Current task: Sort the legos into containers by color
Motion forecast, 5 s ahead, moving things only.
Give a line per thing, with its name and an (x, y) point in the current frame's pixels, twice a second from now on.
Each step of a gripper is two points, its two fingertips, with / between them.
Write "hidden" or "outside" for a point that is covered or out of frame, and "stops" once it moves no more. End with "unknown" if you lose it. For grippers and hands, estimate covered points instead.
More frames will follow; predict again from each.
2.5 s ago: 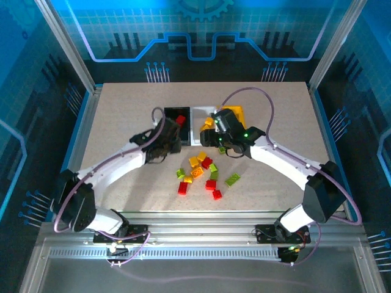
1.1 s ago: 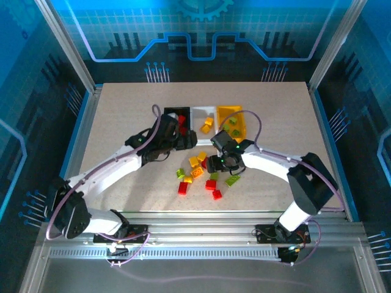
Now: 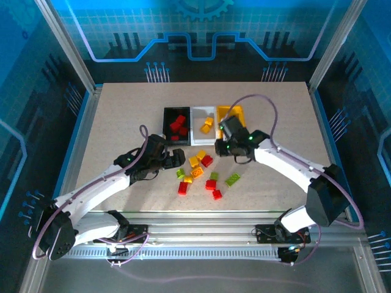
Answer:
small green lego brick: hidden (229, 126) hidden hidden hidden hidden (224, 134) stops
small green lego brick: hidden (222, 150) (222, 150) hidden hidden hidden (229, 124) (227, 127) hidden (227, 126) (227, 126)
robot's left gripper: (160, 160)/(181, 156) (158, 166)/(178, 161) (159, 165)/(179, 160) (158, 167)/(178, 162) (158, 167)/(178, 162) (158, 168)/(178, 163) (158, 170)/(178, 165) (158, 171)/(177, 165) (165, 165)/(182, 162) (174, 170)/(186, 169) (174, 173)/(181, 173)
robot's right gripper: (219, 148)/(224, 148) (227, 123)/(232, 124) (223, 132)/(238, 133) (216, 151)/(230, 150) (218, 150)/(228, 150) (223, 154)/(229, 154) (225, 125)/(232, 126) (224, 121)/(235, 122) (220, 129)/(234, 130) (226, 142)/(240, 143) (229, 140)/(242, 141)

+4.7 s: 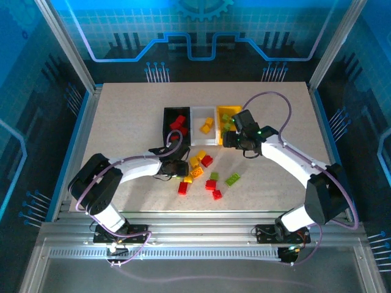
small green lego brick: (180, 173) hidden hidden hidden (225, 117) stops
long yellow lego brick: (197, 172) (197, 172) (197, 172) (197, 172) (197, 172) hidden hidden hidden hidden hidden (205, 132)
robot's left gripper: (176, 172)/(184, 172) (177, 166)/(183, 165) (215, 120)/(219, 120) (221, 115)/(235, 114) (196, 137)/(216, 135) (183, 171)/(200, 173) (187, 170)/(201, 176) (190, 172)/(198, 176) (191, 161)/(198, 163) (200, 123)/(206, 122) (194, 122)/(212, 120)
robot's right gripper: (228, 140)/(241, 141) (231, 142)/(245, 144) (237, 157)/(250, 160) (237, 159)/(251, 161) (236, 158)/(250, 160) (235, 157)/(248, 160) (235, 157)/(249, 160) (235, 156)/(249, 158) stops

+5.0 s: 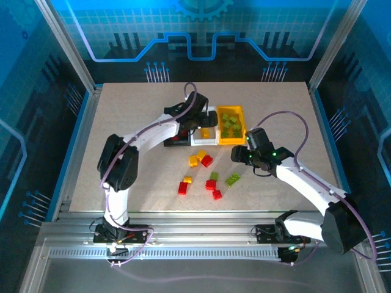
long yellow lego brick: (193, 161) (193, 161) hidden hidden hidden hidden hidden (198, 132) (198, 132) (198, 132) hidden
robot's left gripper: (194, 122)/(212, 120) (185, 150)/(206, 151) (183, 164)/(198, 165) (183, 162)/(197, 163) (186, 159)/(194, 160) (193, 146)/(199, 147) (199, 128)/(210, 128) (194, 127)/(214, 126) (161, 159)/(181, 156) (154, 165)/(173, 159) (148, 169)/(168, 162)
robot's right gripper: (235, 154)/(249, 157) (234, 154)/(248, 157) (235, 153)/(249, 156) (235, 153)/(249, 155) (235, 153)/(249, 155) (235, 153)/(249, 156) (235, 155)/(249, 157) (218, 163)/(233, 162) (203, 163)/(216, 159) (204, 162)/(211, 159) (183, 136)/(191, 133)

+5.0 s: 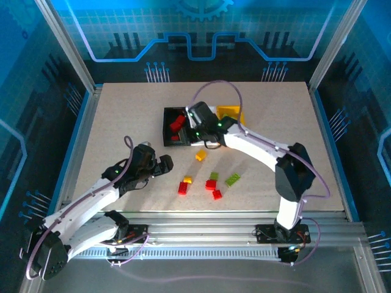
long red lego brick: (183, 188) (183, 188) (183, 188) hidden hidden hidden (181, 124) stops
robot's left gripper: (148, 168)/(168, 162) (150, 173)/(169, 167) (165, 180)/(184, 180) (173, 189)/(186, 192) (176, 183)/(182, 184) (171, 128)/(177, 127) (175, 120)/(182, 119) (172, 120)/(190, 116) (169, 147)/(190, 144) (161, 155)/(182, 151) (152, 160)/(173, 155)
robot's right gripper: (184, 136)/(192, 134) (167, 124)/(178, 122) (175, 123)/(189, 121) (195, 136)/(210, 134) (202, 135)/(216, 134) (209, 141)/(224, 141) (216, 153)/(231, 153) (208, 168)/(223, 166) (204, 184)/(219, 180) (206, 184)/(216, 182) (199, 170)/(207, 168)

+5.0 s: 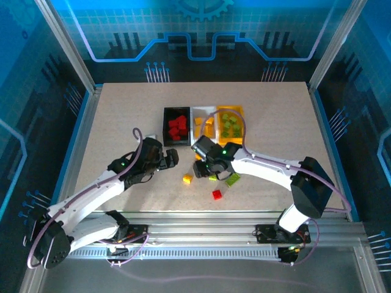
long green lego brick: (232, 179) (232, 179) (232, 179) (232, 179) (232, 179) (232, 179) (231, 175) (230, 152) (228, 129) stops
robot's left gripper: (152, 159)/(173, 155) (146, 167)/(167, 162) (146, 169)/(167, 164) (148, 169)/(169, 164) stops
robot's right gripper: (199, 171)/(208, 169) (177, 127)/(185, 126) (166, 121)/(179, 119) (196, 142)/(212, 140) (226, 172)/(242, 176) (227, 175)/(242, 182) (229, 178)/(236, 181) (229, 165)/(235, 166) (226, 120)/(233, 121) (222, 116)/(236, 118) (209, 158)/(224, 157)

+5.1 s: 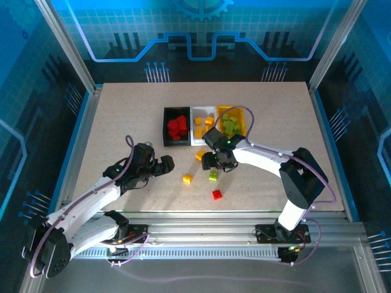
small green lego brick: (213, 176) (213, 176) hidden (228, 120) (227, 123) stops
small yellow lego brick: (188, 179) (188, 179) (188, 179) (188, 179) (188, 179) (188, 179) hidden hidden hidden hidden (203, 130)
robot's left gripper: (150, 169)/(170, 163) (151, 169)/(170, 163) (151, 170)/(170, 163) (152, 172)/(172, 166) (157, 169)/(176, 164) (174, 173)/(192, 174) (179, 176)/(191, 179) (184, 176)/(190, 178) (189, 129)/(195, 129) (200, 120)/(208, 120) (194, 127)/(212, 127)
robot's right gripper: (207, 165)/(222, 164) (208, 175)/(218, 174) (212, 162)/(218, 161) (226, 116)/(232, 117) (222, 116)/(235, 118) (222, 134)/(237, 136) (226, 136)/(241, 138) (228, 136)/(243, 138) (231, 141)/(246, 144) (234, 145)/(248, 148) (234, 145)/(249, 148)

